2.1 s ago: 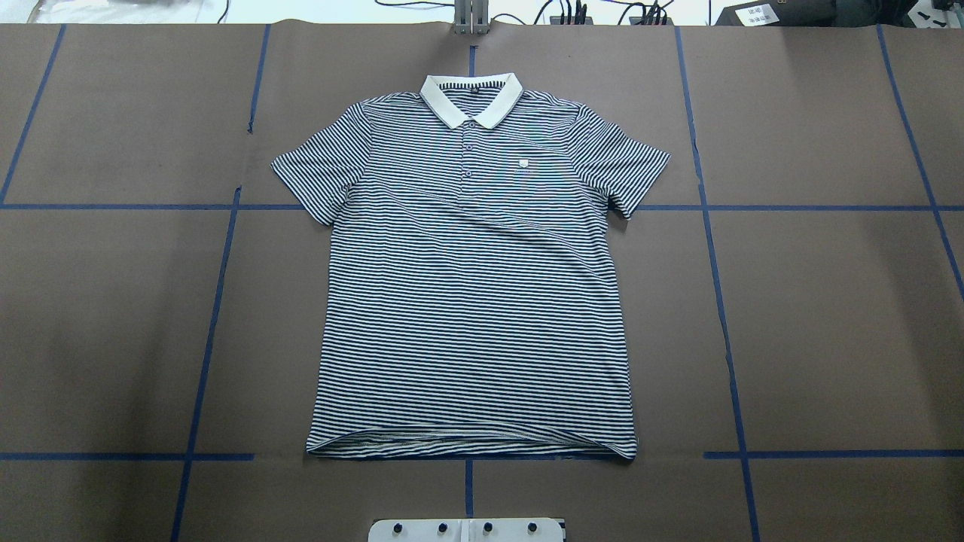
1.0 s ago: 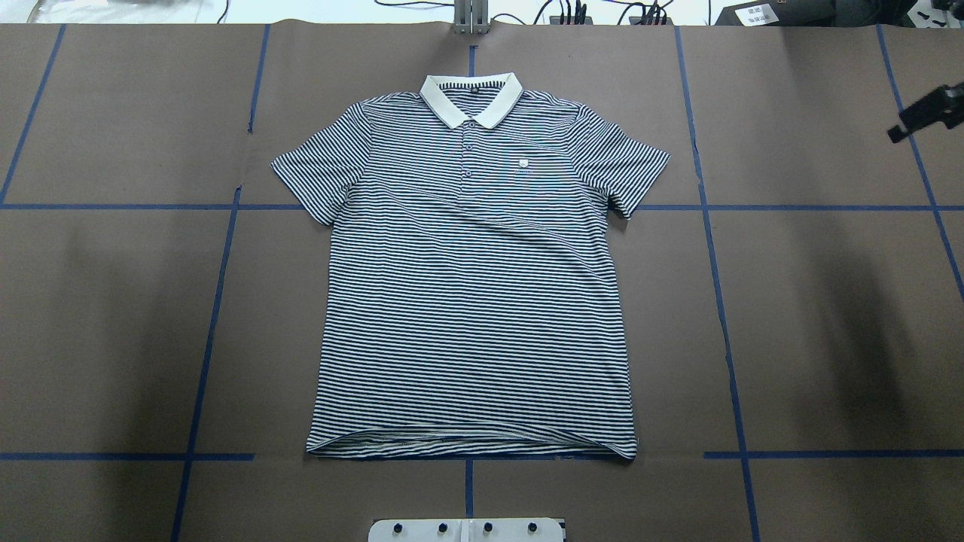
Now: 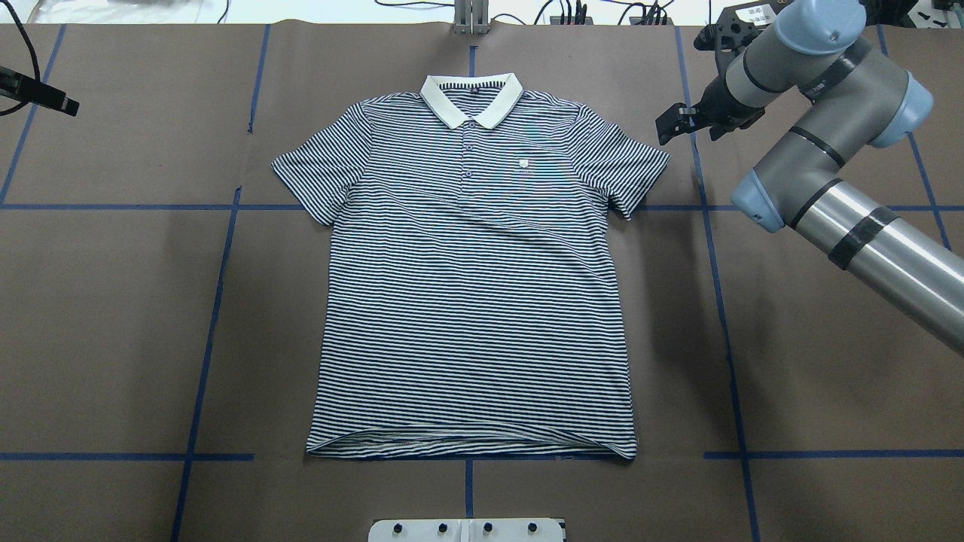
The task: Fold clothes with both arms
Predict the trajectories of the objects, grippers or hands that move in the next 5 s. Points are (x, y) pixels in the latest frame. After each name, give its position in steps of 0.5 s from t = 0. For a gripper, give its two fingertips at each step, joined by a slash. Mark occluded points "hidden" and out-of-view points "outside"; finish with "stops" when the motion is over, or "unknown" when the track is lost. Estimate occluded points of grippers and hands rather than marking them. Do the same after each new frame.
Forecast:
robot's left gripper: (27, 91)/(77, 107) (28, 83)/(80, 99) (28, 82)/(79, 99) (29, 83)/(80, 99) (28, 85)/(79, 102) (24, 89)/(75, 106) (23, 92)/(74, 109) (29, 91)/(80, 106) (147, 117)/(198, 116) (244, 155)/(293, 146) (255, 169)/(304, 162)
robot's right gripper: (656, 143)/(703, 138) (641, 162)/(687, 155) (643, 166)/(680, 160) (656, 161)/(657, 161) (625, 153)/(625, 153) (564, 145)/(565, 145) (524, 138)/(526, 138) (518, 138)/(548, 132) (524, 140)/(577, 139) (611, 138)/(669, 139) (641, 140)/(697, 139)

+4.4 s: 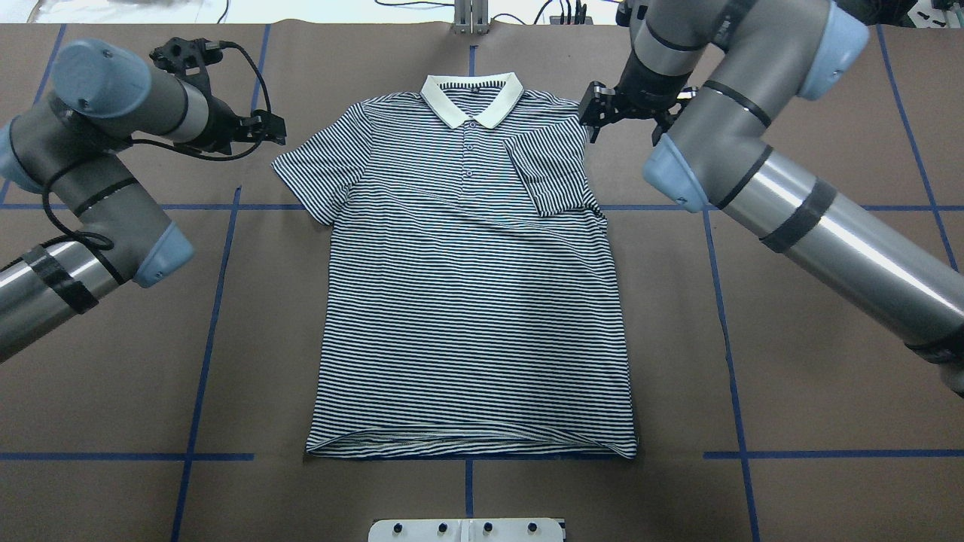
robot's left gripper: (234, 150)/(283, 142) (255, 168)/(304, 161) (257, 166)/(306, 160) (263, 165)/(306, 160) (275, 165)/(298, 162) (290, 161)/(293, 160) (331, 147)/(332, 147) (409, 145)/(410, 145) (412, 146)/(430, 143) (377, 155)/(430, 148) (326, 197)/(383, 191)
robot's right gripper: (595, 139)/(652, 141) (641, 140)/(697, 138) (640, 143)/(696, 141) (641, 144)/(697, 142) (641, 144)/(697, 142) (643, 145)/(699, 143) (646, 148)/(702, 146) (649, 150)/(704, 148) (648, 150)/(703, 148) (648, 171)/(703, 171) (637, 279)/(694, 286)

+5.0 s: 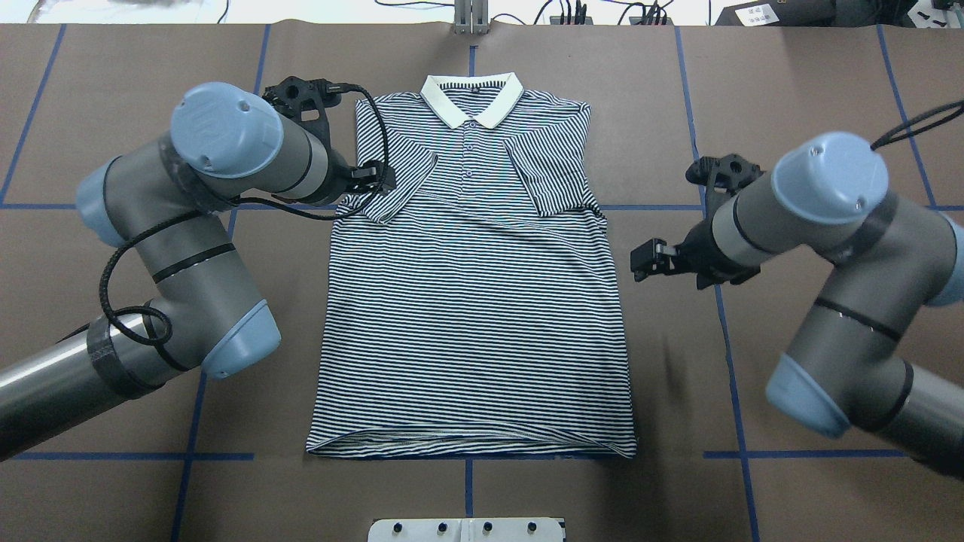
robot's left gripper: (327, 196)/(384, 189) (314, 212)/(374, 207) (311, 215)/(370, 211) (311, 215)/(370, 211) (311, 215)/(370, 211) (308, 216)/(368, 212) (309, 215)/(368, 211) (310, 217)/(369, 212) (313, 223)/(373, 219) (324, 302)/(381, 287) (310, 406)/(366, 381)
robot's right gripper: (638, 274)/(694, 280) (608, 400)/(665, 415) (598, 441)/(657, 456) (597, 443)/(655, 458) (600, 437)/(657, 452) (597, 435)/(654, 451) (605, 440)/(643, 451) (611, 445)/(635, 452) (622, 446)/(623, 446) (621, 430)/(623, 430) (618, 423)/(620, 424)

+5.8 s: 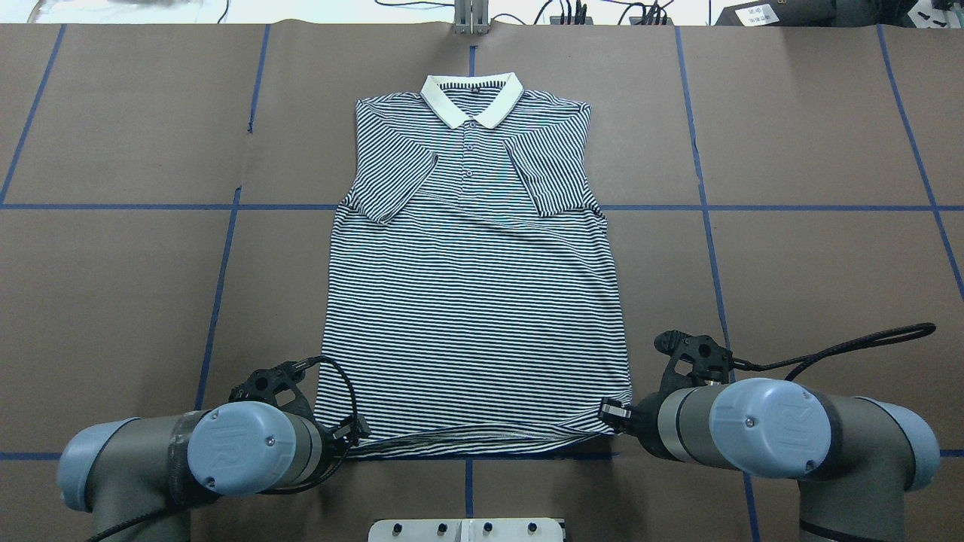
striped polo shirt: (471, 274) (471, 274) (471, 274) (471, 274) (471, 274) (471, 273) (471, 272) (471, 271) (474, 312) (473, 333) (471, 304)
robot's left gripper: (302, 465)/(354, 437) (298, 460)/(347, 434) (299, 457)/(345, 431) (300, 455)/(341, 433) (319, 446)/(324, 443) (320, 444)/(321, 444) (304, 444)/(305, 443) (307, 447)/(308, 446) (272, 489)/(274, 489) (265, 528)/(267, 527) (271, 381)/(273, 380)
robot's right gripper: (618, 423)/(620, 423) (617, 422)/(619, 423) (617, 422)/(619, 422) (618, 422)/(619, 422) (618, 420)/(619, 421) (624, 413)/(626, 414) (639, 405)/(640, 406) (648, 408)/(649, 409) (680, 476)/(681, 477) (678, 483)/(680, 484) (648, 339)/(650, 340)

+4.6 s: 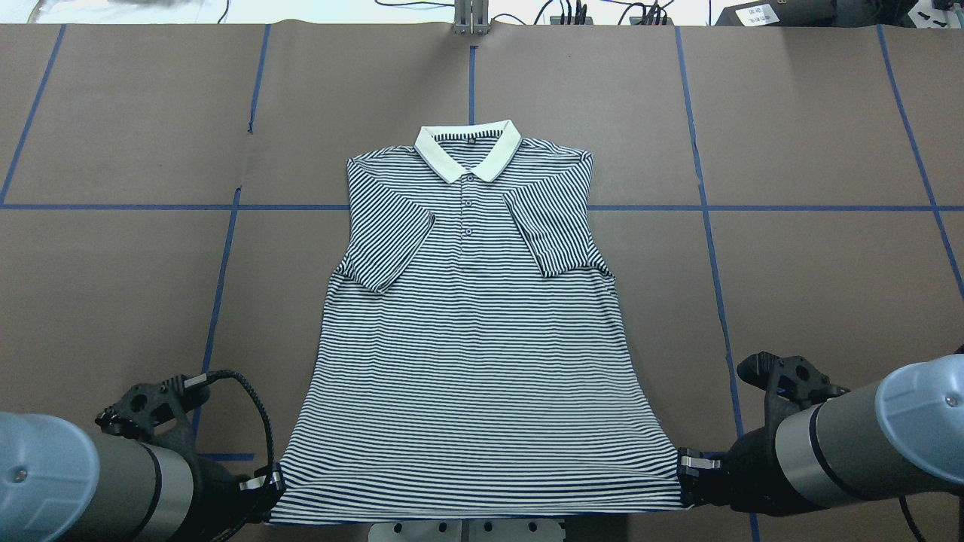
striped polo shirt: (473, 336) (471, 300) (469, 272) (467, 258) stops
robot's left gripper: (267, 520)/(269, 519) (271, 363)/(272, 363) (279, 250)/(280, 250) (301, 202)/(302, 202) (301, 202)/(302, 202) (312, 196)/(313, 196) (317, 195)/(326, 191) (298, 199)/(347, 174) stops
robot's right gripper: (675, 472)/(677, 472) (644, 321)/(646, 321) (624, 215)/(626, 215) (602, 171)/(603, 172) (600, 166)/(602, 167) (590, 161)/(592, 162) (588, 167)/(591, 168) (574, 162)/(613, 178) (602, 236)/(651, 253) (587, 302)/(638, 314) (585, 317)/(628, 326)

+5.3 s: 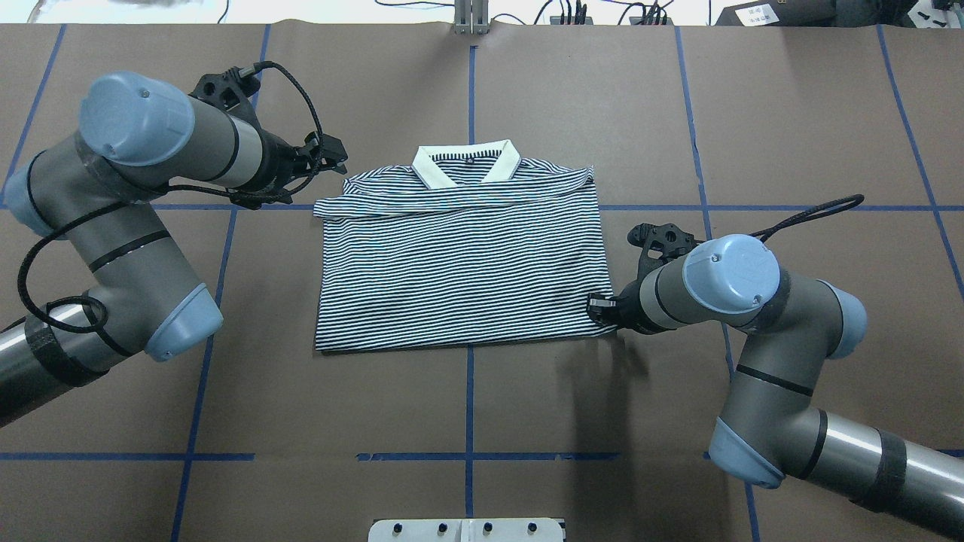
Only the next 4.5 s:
striped polo shirt: (465, 254) (473, 258) (537, 311) (580, 356) stops
robot's left gripper: (292, 196)/(342, 169) (293, 197)/(343, 171) (298, 197)/(348, 171) (310, 216)/(361, 191) (361, 350)/(416, 321) (391, 421)/(443, 388) (395, 432)/(445, 398) (402, 436)/(444, 408) (419, 426)/(428, 421) (419, 409)/(420, 409)
robot's right gripper: (596, 319)/(615, 323) (616, 324)/(617, 325) (685, 410)/(686, 411) (728, 479)/(739, 481) (680, 421)/(735, 436) (654, 347)/(711, 368) (655, 338)/(711, 360) (658, 332)/(714, 355) (656, 325)/(712, 348) (657, 323)/(713, 346)

